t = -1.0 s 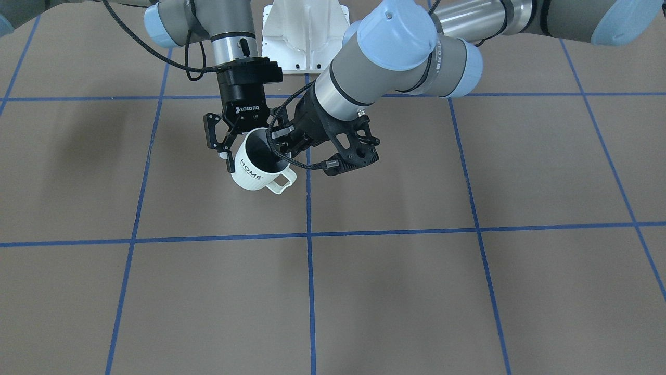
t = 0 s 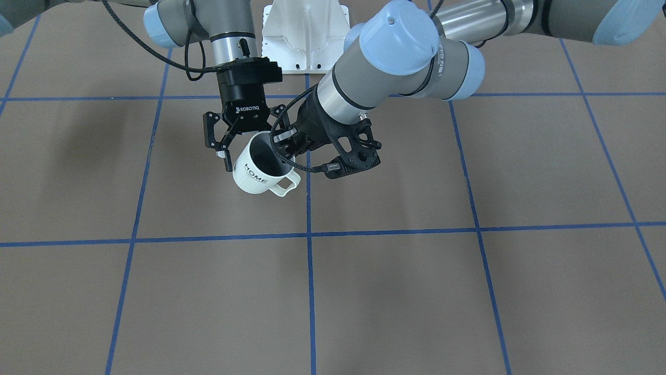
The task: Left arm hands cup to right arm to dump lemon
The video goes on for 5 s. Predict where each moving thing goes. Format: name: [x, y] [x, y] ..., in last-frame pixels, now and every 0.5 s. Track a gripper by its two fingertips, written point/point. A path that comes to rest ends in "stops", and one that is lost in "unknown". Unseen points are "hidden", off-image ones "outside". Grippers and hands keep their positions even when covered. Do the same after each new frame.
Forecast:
white HOME mug: [264, 166] [289, 184] [353, 224] [436, 258] [508, 232] [555, 207] [548, 185] [542, 163] [537, 148] stops
robot's left gripper: [286, 158]/[285, 159] [306, 172]/[305, 173] [353, 213]/[352, 214] [463, 258]/[461, 259] [546, 242]/[545, 242] [583, 193]/[582, 193] [579, 157]/[577, 157] [558, 147]/[556, 147] [562, 136]/[548, 139] [611, 148]/[571, 149] outside/[643, 173]
robot's right gripper: [279, 165]/[230, 174] [279, 165]/[230, 174] [277, 165]/[228, 175] [240, 182]/[186, 200] [156, 179]/[102, 196] [68, 159]/[10, 171] [19, 125]/outside [11, 117]/outside [7, 117]/outside outside outside

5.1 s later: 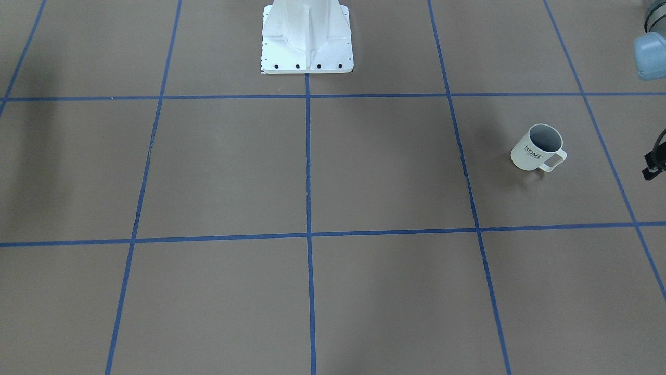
robot's left gripper: outside/[648, 176] outside outside outside outside outside outside outside outside outside outside

